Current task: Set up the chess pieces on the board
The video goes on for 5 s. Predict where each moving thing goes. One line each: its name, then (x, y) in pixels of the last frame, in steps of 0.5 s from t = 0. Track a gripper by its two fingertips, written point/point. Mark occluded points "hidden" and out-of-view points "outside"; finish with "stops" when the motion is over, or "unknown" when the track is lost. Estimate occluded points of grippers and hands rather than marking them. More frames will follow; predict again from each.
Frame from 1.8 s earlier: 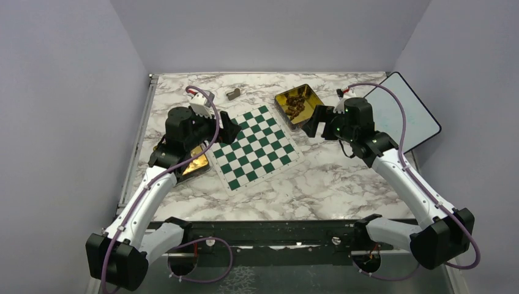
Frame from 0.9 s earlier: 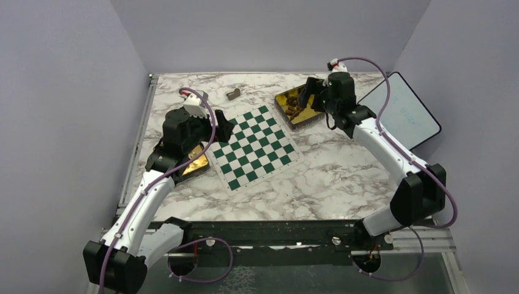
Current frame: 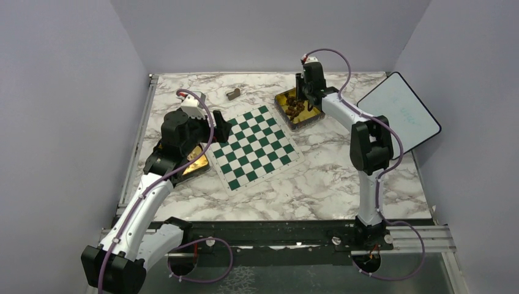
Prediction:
robot's left gripper: (208, 121)/(231, 124) (206, 121)/(230, 124) (207, 121)/(230, 124) (207, 122)/(231, 125) (207, 122)/(231, 125) (207, 122)/(230, 125) (206, 121)/(230, 124) (206, 122)/(229, 124) (204, 131)/(227, 134) stops
robot's right gripper: (298, 93)/(304, 92) (300, 95)/(305, 94) (301, 95)/(305, 95) (302, 96)/(304, 95) (302, 98)/(306, 97) (303, 98)/(305, 98) (305, 94)/(307, 94) (305, 94)/(307, 94) (284, 101)/(286, 101) (277, 125)/(278, 124) (286, 140)/(288, 140)

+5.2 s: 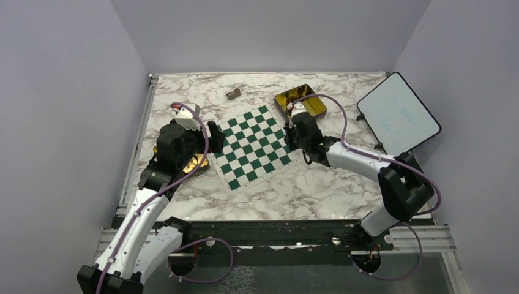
robot's right gripper: (286, 138)/(287, 138) (287, 143)/(288, 142) (287, 142)/(289, 142) (287, 144)/(289, 143) (287, 144)/(290, 143) (284, 143)/(293, 141) (286, 120)/(294, 118) (300, 102)/(307, 101) (290, 97)/(295, 95) (289, 102)/(294, 101) (286, 99)/(291, 98)

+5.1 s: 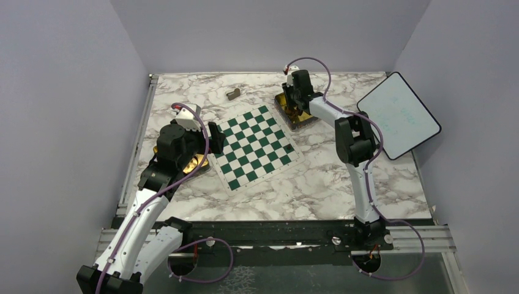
robot's right gripper: (287, 100)/(291, 99) (288, 100)/(291, 99) (292, 87)/(294, 86) (300, 106)/(303, 106) (293, 137)/(296, 136) (292, 150)/(295, 149) stops

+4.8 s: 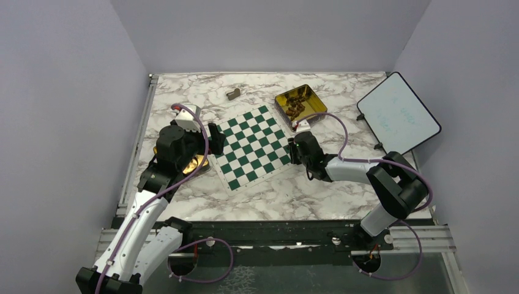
robot's right gripper: (290, 152)/(297, 150) (287, 143)/(297, 141) (288, 117)/(298, 115) (299, 104)/(306, 103) (290, 98)/(295, 97) stops

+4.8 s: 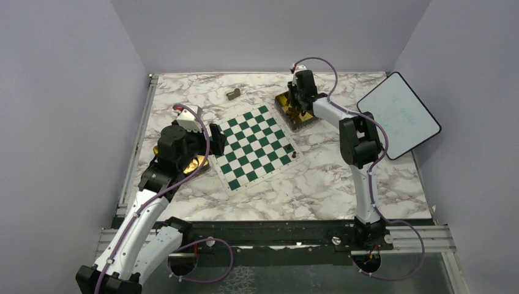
robot's right gripper: (291, 100)/(296, 98) (292, 102)/(295, 101) (293, 102)/(295, 102) (296, 100)/(297, 100) (299, 101)/(300, 101) (293, 115)/(295, 114) (279, 140)/(280, 139) (277, 144)/(279, 143) (278, 147)/(279, 147) stops

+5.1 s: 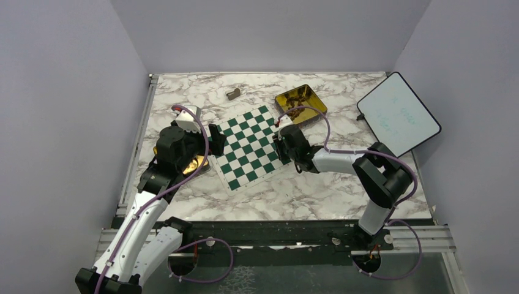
robot's right gripper: (276, 149)/(282, 147) (272, 139)/(280, 135) (281, 102)/(287, 101) (292, 97)/(297, 97) (290, 95)/(294, 94) (290, 95)/(293, 94) (290, 96)/(293, 95) (291, 97)/(294, 96) (291, 98)/(293, 98) (293, 92)/(296, 91) (297, 98)/(300, 97)

